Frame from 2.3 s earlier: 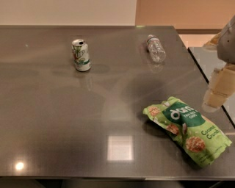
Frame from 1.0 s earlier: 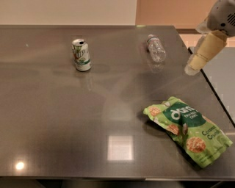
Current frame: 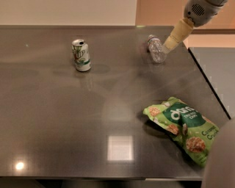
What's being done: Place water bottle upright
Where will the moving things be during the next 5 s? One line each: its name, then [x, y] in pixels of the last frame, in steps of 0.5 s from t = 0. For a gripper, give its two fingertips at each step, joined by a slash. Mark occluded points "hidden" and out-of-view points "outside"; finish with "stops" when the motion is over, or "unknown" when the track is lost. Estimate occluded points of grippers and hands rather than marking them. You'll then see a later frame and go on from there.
robot gripper: [165, 51]/[188, 24] [159, 45]/[192, 28] [153, 41]/[192, 30] [150, 40]/[190, 30] [147, 40]/[187, 28] [146, 43]/[182, 29] [145, 45]/[181, 31] [145, 46]/[181, 34] [146, 47]/[180, 36] [146, 50]/[180, 39] [145, 51]/[178, 41]

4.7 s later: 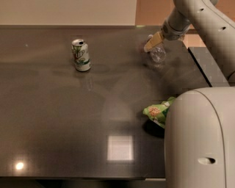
clear plastic water bottle: [156, 49] [157, 49] [158, 48] [160, 47] [162, 46] [160, 41] [154, 39] [148, 46] [144, 54] [142, 61] [143, 65]
robot gripper: [146, 50]/[180, 40] [147, 52]/[176, 42] [152, 53]/[169, 47] [156, 53]/[168, 47] [158, 51]/[170, 45] [157, 47]/[168, 42] [152, 46]/[163, 40] [148, 53]/[157, 46] [146, 61]/[154, 53] [145, 68]/[153, 59] [146, 73]/[154, 63]

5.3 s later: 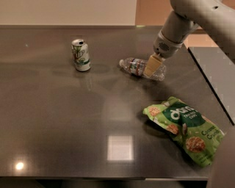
clear plastic water bottle: [144, 69] [144, 68] [144, 68] [144, 69] [144, 69] [144, 69] [144, 69] [144, 68] [144, 64] [144, 54] [143, 48]
robot gripper: [146, 76]/[154, 66] [147, 76]/[154, 66] [144, 76]/[154, 63] [139, 77]/[153, 58] [134, 74]/[151, 53] [131, 73]/[149, 52] [130, 74]/[147, 55] [134, 72]/[144, 59] [136, 68]/[143, 58] [135, 57]/[143, 48] [135, 50]/[142, 41]

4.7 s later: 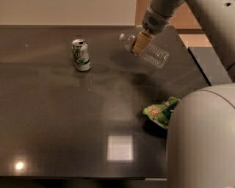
clear plastic water bottle: [145, 51] [143, 46] [141, 42] [139, 40] [137, 40] [137, 43] [138, 48] [136, 52] [135, 52] [134, 49] [133, 48]
robot gripper: [135, 54]/[143, 45] [134, 49]/[141, 40] [133, 44]/[140, 35] [133, 41]/[139, 31] [132, 42]/[138, 32] [132, 45]/[139, 35] [134, 50]/[140, 39] [132, 53]/[138, 43] [130, 53]/[137, 43] [130, 52]/[137, 41] [130, 51]/[137, 40]

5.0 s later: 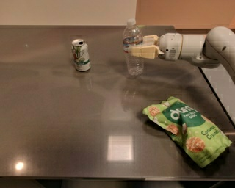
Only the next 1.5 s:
clear plastic water bottle: [133, 48] [133, 49] [132, 48] [118, 45]
robot gripper: [130, 51]/[137, 40] [129, 52]/[136, 41] [127, 51]/[135, 40] [131, 62]/[139, 35]

